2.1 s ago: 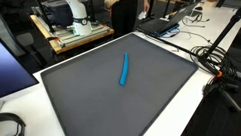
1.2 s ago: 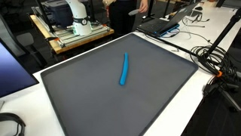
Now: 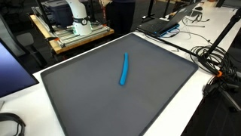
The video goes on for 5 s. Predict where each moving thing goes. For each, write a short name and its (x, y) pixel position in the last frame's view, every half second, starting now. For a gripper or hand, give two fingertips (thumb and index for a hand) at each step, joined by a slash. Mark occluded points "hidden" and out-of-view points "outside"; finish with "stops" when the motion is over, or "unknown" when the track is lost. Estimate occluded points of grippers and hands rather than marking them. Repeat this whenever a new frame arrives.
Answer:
white dough cutter: hidden hidden hidden hidden hidden (139, 0) (135, 13) (129, 25) (123, 35) (125, 40) (127, 47)
human hand: outside outside (147, 3)/(149, 6) (146, 8)/(147, 11) (145, 9)/(145, 12) (139, 8)/(140, 10) outside outside outside (134, 3)/(135, 5) (134, 5)/(134, 8)
gripper: outside outside outside outside outside outside (134, 16)/(134, 16) (124, 36)/(124, 35) (122, 38)/(122, 38) (124, 43)/(124, 42) (126, 50)/(126, 49)

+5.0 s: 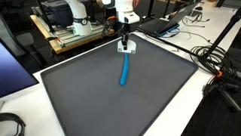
white dough cutter: (127, 47) (127, 52) (128, 54) (128, 54) (132, 52) (128, 51) (124, 51) (123, 52) (124, 56) (126, 58) (127, 60)
gripper: (126, 50)/(126, 49) (126, 55)/(126, 54) (127, 57)/(127, 57) (127, 57)/(127, 57) (131, 55)/(131, 55) (129, 51)/(129, 50) (122, 52)/(122, 52) (122, 55)/(122, 55) (123, 59)/(123, 58) (124, 62)/(124, 61) (126, 63)/(126, 63)

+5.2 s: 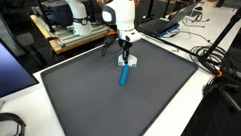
white dough cutter: (128, 61) (133, 59) (135, 57) (132, 55) (127, 57) (124, 62) (125, 65) (126, 67) (127, 67) (132, 66) (137, 64)
gripper: (126, 64)/(126, 63) (131, 63)/(131, 63) (136, 61)/(136, 61) (131, 58)/(131, 58) (125, 60)/(125, 60) (122, 64)/(122, 64) (123, 68)/(123, 67) (125, 69)/(125, 69) (125, 70)/(125, 70) (131, 69)/(131, 69) (137, 67)/(137, 67)

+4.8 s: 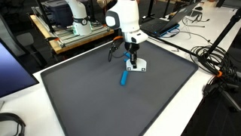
white dough cutter: (136, 65) (137, 64) (129, 65) (125, 68) (124, 70) (124, 70) (124, 72) (125, 73) (128, 69) (132, 64) (135, 59)
gripper: (135, 68)/(135, 68) (136, 67)/(136, 67) (128, 68)/(128, 68) (123, 71)/(123, 71) (122, 72)/(123, 72) (122, 73)/(122, 73) (123, 75)/(123, 75) (123, 75)/(123, 75) (129, 76)/(129, 75) (134, 75)/(134, 75) (133, 62)/(133, 62)

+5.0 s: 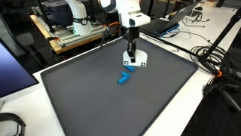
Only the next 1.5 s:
white dough cutter: (135, 59) (128, 38) (123, 19) (119, 5)
human hand: outside (134, 7)/(134, 10) (137, 8)/(137, 11) (142, 9)/(141, 12)
gripper: (133, 62)/(133, 62) (127, 43)/(127, 42) (122, 23)/(122, 23) (117, 7)/(117, 7)

